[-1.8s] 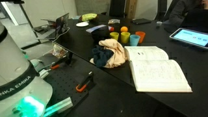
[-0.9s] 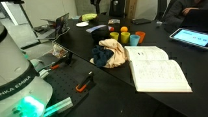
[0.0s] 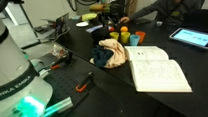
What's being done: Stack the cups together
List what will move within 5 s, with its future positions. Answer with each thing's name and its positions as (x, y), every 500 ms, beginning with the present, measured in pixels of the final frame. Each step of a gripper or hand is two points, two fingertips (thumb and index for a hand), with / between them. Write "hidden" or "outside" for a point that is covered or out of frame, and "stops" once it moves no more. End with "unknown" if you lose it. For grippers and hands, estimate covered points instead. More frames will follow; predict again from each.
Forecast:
yellow-green plastic cup: (114, 37) (114, 37) (114, 37) (114, 37) (114, 37) (114, 37) (114, 37) (116, 34) (123, 29) (132, 27) (137, 28)
clear plastic bag: (114, 21) (114, 21) (114, 21) hidden hidden hidden hidden (123, 19) (139, 17) (159, 17) (171, 18)
hand on the left: (123, 22)/(120, 21) (121, 21)/(118, 20) (121, 21)/(119, 19) (121, 19)/(119, 19) (124, 20)/(122, 19) (124, 20)/(122, 20) (123, 20)/(121, 19) (128, 17)/(125, 16) (141, 13)/(139, 13) (160, 11)/(158, 12) (173, 11)/(170, 12)
hand on the right: outside outside outside outside outside outside outside outside (171, 20)/(168, 21) (175, 14)/(172, 15) (177, 11)/(175, 12)
gripper: (115, 28)/(104, 27) (113, 31)/(104, 31) (118, 32)/(109, 31) (121, 35)/(113, 33) (120, 38)/(114, 36) (119, 40)/(116, 40) (119, 40)/(118, 39) (117, 36)/(116, 36) (129, 26)/(129, 26) (139, 23)/(138, 23) (141, 29)/(140, 28)

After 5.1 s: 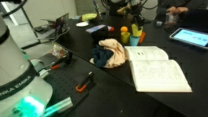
yellow-green plastic cup: (137, 30) (136, 36) (134, 38) stops
clear plastic bag: (171, 18) (170, 19) (167, 20) (168, 21) (167, 21) (166, 22) (166, 22) (166, 22) (167, 22) (168, 22) (161, 18)
hand on the left: (174, 11)/(171, 12) (171, 13)/(169, 14) (169, 16)/(167, 17) (169, 17)/(167, 18) (168, 16)/(166, 18) (164, 18)/(162, 19) (162, 19)/(160, 20) (162, 18)/(160, 20) (164, 18)/(162, 19) (167, 17)/(164, 19) (161, 11)/(158, 12)
hand on the right: (177, 11)/(175, 12) (174, 13)/(172, 14) (170, 15)/(168, 17) (170, 16)/(168, 18) (170, 17)/(167, 18) (169, 18)/(166, 19) (169, 18)/(166, 19) (168, 18)/(165, 19) (169, 18)/(166, 19) (171, 18)/(168, 20) outside
gripper: (140, 30)/(140, 30) (138, 34)/(138, 34) (133, 35)/(130, 33) (135, 27)/(128, 26) (137, 25)/(128, 25) (138, 25)/(129, 27) (138, 25)/(128, 28) (138, 29)/(129, 31) (141, 28)/(132, 30) (141, 31)/(133, 32) (140, 33)/(133, 33)

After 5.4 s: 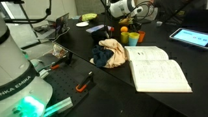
orange plastic cup: (140, 36) (142, 34) (146, 26) (145, 23) (138, 24) (136, 28) (135, 31) (135, 34) (134, 35) stops
clear plastic bag: (152, 14) (118, 18) (103, 21) stops
hand on the left: (152, 4)/(150, 3) (126, 14)/(124, 14) outside (177, 20)/(176, 21) (178, 20)/(177, 22) (179, 21)/(178, 23) outside outside outside outside outside
gripper: (139, 34)/(135, 34) (140, 33)/(139, 33) (143, 24)/(142, 24) (143, 20)/(143, 20) (135, 23)/(134, 23) (133, 26)/(133, 26) (132, 28)/(132, 28) (133, 28)/(131, 29) (135, 24)/(128, 26) (135, 21)/(126, 23) (133, 25)/(124, 26)

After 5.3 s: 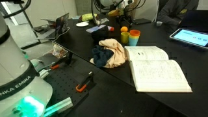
yellow-green plastic cup: (125, 37) (125, 37) (125, 37) (125, 37) (126, 33) (131, 26) (136, 23) (140, 21) (139, 25) (135, 29) (135, 33)
hand on the right: outside outside outside outside outside outside outside outside outside (188, 7)/(186, 9) (186, 3)/(184, 2)
gripper: (131, 27)/(122, 28) (128, 31)/(119, 31) (125, 34)/(119, 34) (123, 35)/(122, 35) (122, 31)/(122, 31) (130, 22)/(129, 22) (137, 15)/(137, 15) (137, 18)/(137, 18) (137, 21)/(136, 22) (133, 25)/(132, 25) (138, 23)/(132, 24)

